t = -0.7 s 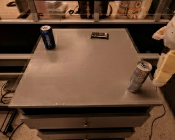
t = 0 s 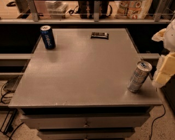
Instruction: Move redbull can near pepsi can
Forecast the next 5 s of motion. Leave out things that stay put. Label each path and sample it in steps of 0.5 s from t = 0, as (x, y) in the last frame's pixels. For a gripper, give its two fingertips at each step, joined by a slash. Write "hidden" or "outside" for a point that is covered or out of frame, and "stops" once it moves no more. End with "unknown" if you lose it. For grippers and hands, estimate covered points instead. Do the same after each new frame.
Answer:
silver Red Bull can: (139, 77) (139, 77) (139, 77) (137, 72) (132, 64) (118, 54) (100, 41) (95, 41) (87, 38) (78, 36) (71, 35)
robot gripper with yellow fingers: (156, 84)/(153, 39) (150, 86)/(149, 45) (145, 87)/(145, 50) (137, 76)/(139, 56) (133, 67)/(136, 52) (119, 57)/(121, 43) (100, 43)/(102, 31) (95, 43)/(97, 31) (87, 40)/(89, 29) (78, 37)/(80, 27) (70, 36)/(72, 26)

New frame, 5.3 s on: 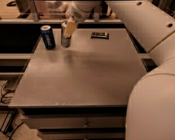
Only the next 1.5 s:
silver Red Bull can: (66, 34) (64, 36) (62, 37) (61, 38)
robot gripper with yellow fingers: (65, 35)/(67, 26) (63, 37)/(65, 27) (61, 38)/(63, 29) (59, 39)/(62, 30)

